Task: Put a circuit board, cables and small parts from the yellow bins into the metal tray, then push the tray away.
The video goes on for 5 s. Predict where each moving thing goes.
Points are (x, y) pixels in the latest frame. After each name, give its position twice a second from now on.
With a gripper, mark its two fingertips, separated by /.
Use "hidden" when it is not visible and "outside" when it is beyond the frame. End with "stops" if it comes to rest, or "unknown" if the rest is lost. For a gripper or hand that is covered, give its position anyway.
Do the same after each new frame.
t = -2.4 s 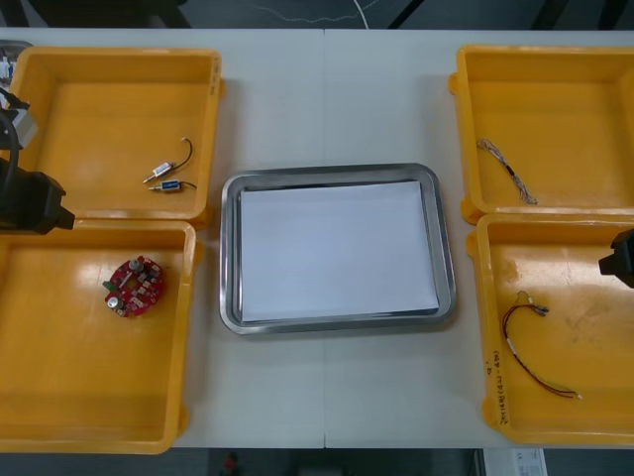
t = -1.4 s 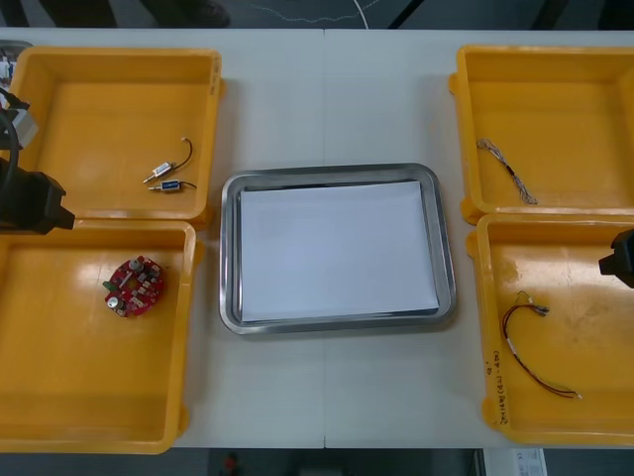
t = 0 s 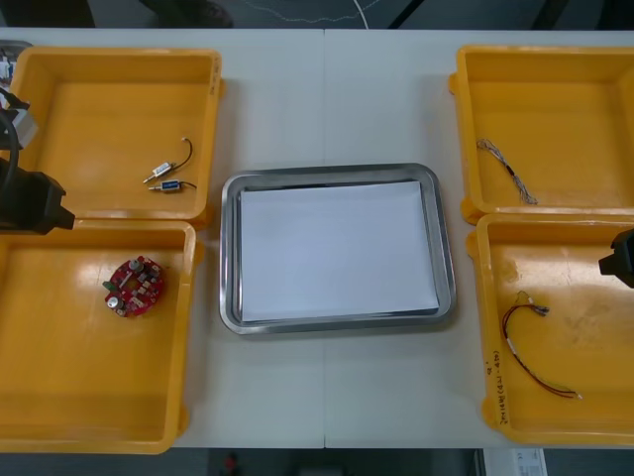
robot's left gripper: (69, 225)/(32, 225) (69, 225)/(32, 225) (69, 225)/(32, 225) (69, 225)/(32, 225) (69, 226)/(32, 226) (78, 237)/(42, 236) (84, 274)/(49, 273) (112, 284)/(81, 282) (126, 292)/(96, 291) (129, 299)/(100, 298) (128, 299)/(99, 298)
robot's right gripper: (602, 269)/outside (602, 269)/outside (602, 269)/outside (605, 268)/outside (609, 266)/outside (572, 326)/(608, 320) (530, 355)/(562, 346) (524, 345)/(555, 337) (516, 352)/(546, 343) (510, 364)/(539, 355) (514, 361)/(543, 351)

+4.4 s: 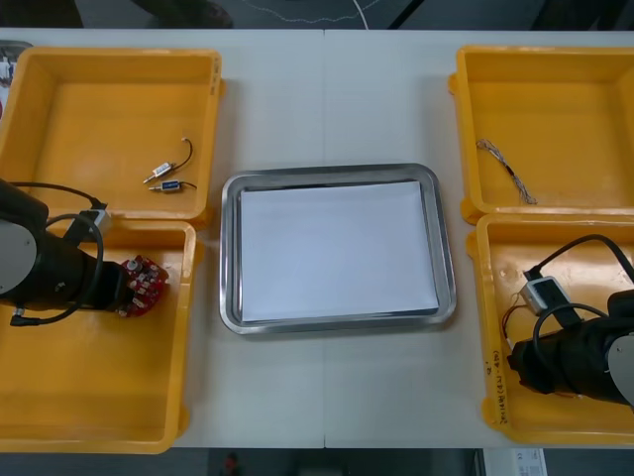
red round circuit board: (136, 287) (136, 286) (137, 286) (137, 286) (136, 286) (133, 287) (132, 289) (105, 287) (123, 252) (183, 243) (267, 252)
red, black and yellow cable: (528, 348) (528, 348) (528, 348) (530, 348) (549, 351) (582, 335) (596, 297) (613, 262) (611, 255) (605, 257) (606, 255)
robot's left gripper: (129, 298)/(100, 297) (129, 300)/(99, 298) (121, 296)/(91, 296) (121, 298)/(91, 298) (124, 300)/(94, 300) (113, 299)/(105, 299) (111, 301)/(104, 301) (82, 303)/(73, 302) (100, 261)/(91, 259) (161, 249)/(152, 246) (245, 256)/(237, 252)
robot's right gripper: (511, 362)/(540, 353) (512, 362)/(541, 351) (511, 362)/(540, 351) (524, 358)/(528, 357) (534, 360)/(535, 360) (582, 352)/(582, 352) (597, 304)/(597, 303) (621, 269)/(622, 268) (616, 264)/(617, 264) (608, 267)/(608, 267) (610, 265)/(611, 265)

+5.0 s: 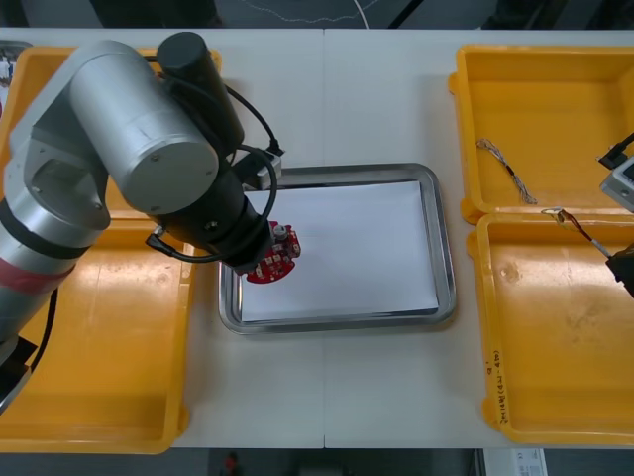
red round circuit board: (267, 252) (290, 272) (292, 279) (286, 282) stops
red, black and yellow cable: (606, 255) (609, 254) (611, 254) (611, 254) (595, 246) (518, 228) (440, 233) (388, 248) (371, 265) (371, 272) (369, 272)
robot's left gripper: (245, 256)/(237, 252) (274, 276)/(267, 271) (274, 280)/(267, 276) (285, 292)/(260, 275) (277, 288)/(251, 272) (269, 250)/(240, 232) (255, 212)/(224, 200) (222, 185)/(196, 169) (185, 179)/(158, 165) (177, 169)/(154, 154) (171, 177)/(147, 164)
robot's right gripper: (610, 265)/(611, 265) (613, 264)/(614, 263) (615, 263)/(616, 262) (615, 263)/(616, 262) (604, 261)/(604, 260) (521, 237)/(521, 236) (433, 232)/(433, 232) (391, 251)/(391, 250) (367, 269)/(367, 269) (374, 286)/(374, 285) (376, 299)/(376, 269)

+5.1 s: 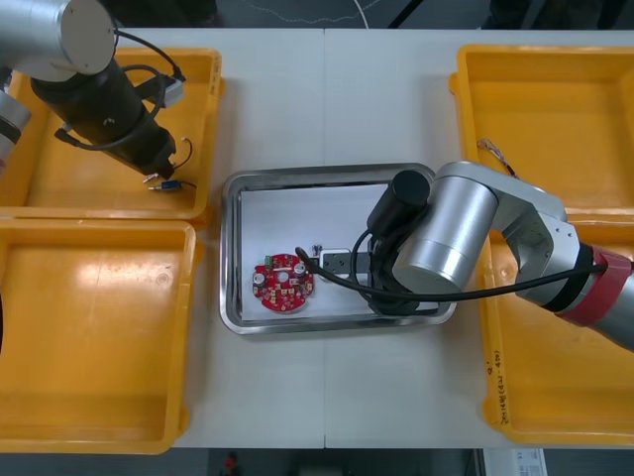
robot's left gripper: (170, 177)/(147, 165) (177, 181)/(154, 168) (181, 188)/(158, 174) (185, 193)/(163, 179) (187, 191)/(165, 178) (191, 187)/(168, 175) (191, 188)/(168, 175) (192, 184)/(169, 171) (185, 179)/(162, 167) (178, 173)/(155, 161) (178, 172)/(155, 159)
robot's right gripper: (376, 299)/(376, 268) (385, 281)/(386, 250) (426, 241)/(432, 207) (465, 176)/(481, 142) (535, 143)/(561, 119) (556, 145)/(584, 129) (530, 143)/(557, 130) (513, 165)/(539, 154) (503, 179)/(527, 170) (502, 186)/(527, 177) (513, 180)/(515, 180)

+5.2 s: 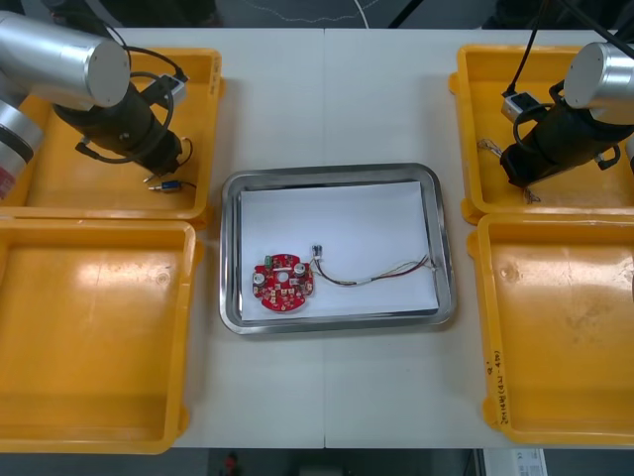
grey twisted wire bundle: (511, 169) (521, 149) (536, 127) (548, 107) (552, 95) (554, 94) (555, 93) (559, 91) (562, 90) stops
small silver solenoid with wire: (166, 167) (166, 167) (165, 166) (160, 165) (154, 161) (146, 158) (138, 154) (134, 152) stops
robot's left gripper: (176, 169)/(153, 156) (182, 177)/(160, 162) (186, 169)/(165, 156) (178, 161)/(176, 160) (164, 154)/(162, 153) (151, 148)/(150, 147) (153, 151)/(134, 139) (147, 157)/(123, 143) (143, 159)/(118, 146) (132, 172)/(108, 158) (123, 160)/(98, 148)
robot's right gripper: (514, 180)/(514, 180) (528, 159)/(529, 159) (547, 137)/(548, 137) (563, 119)/(564, 119) (568, 105)/(568, 105) (571, 105)/(571, 105) (571, 105)/(572, 105) (574, 104)/(575, 103) (578, 102)/(578, 102) stops

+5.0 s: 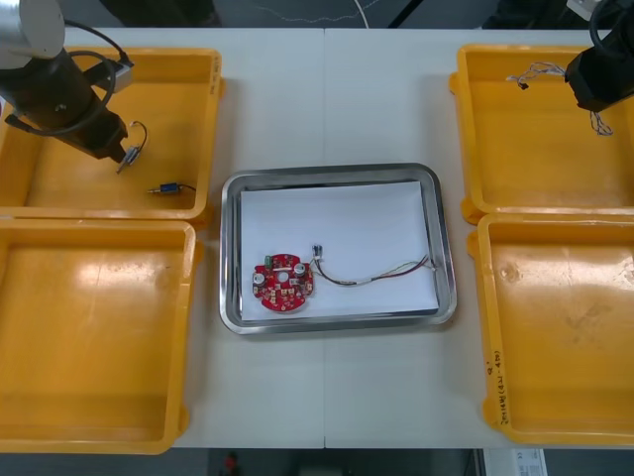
small silver solenoid with wire: (133, 152) (133, 152) (133, 152) (134, 153) (137, 153) (139, 143) (153, 134) (186, 140) (219, 146) (255, 173) (269, 189)
robot's left gripper: (123, 160)/(98, 148) (132, 164)/(107, 153) (143, 169)/(119, 159) (147, 169)/(123, 161) (139, 165)/(132, 163) (145, 158)/(138, 155) (149, 144)/(142, 139) (172, 136)/(166, 130) (225, 161)/(217, 156) (264, 191)/(256, 187) (275, 210)/(268, 207)
robot's right gripper: (581, 102)/(582, 102) (584, 102)/(585, 102) (585, 102)/(586, 102) (586, 102)/(587, 102) (588, 102)/(588, 102) (589, 101)/(590, 101) (590, 101)/(590, 101) stops

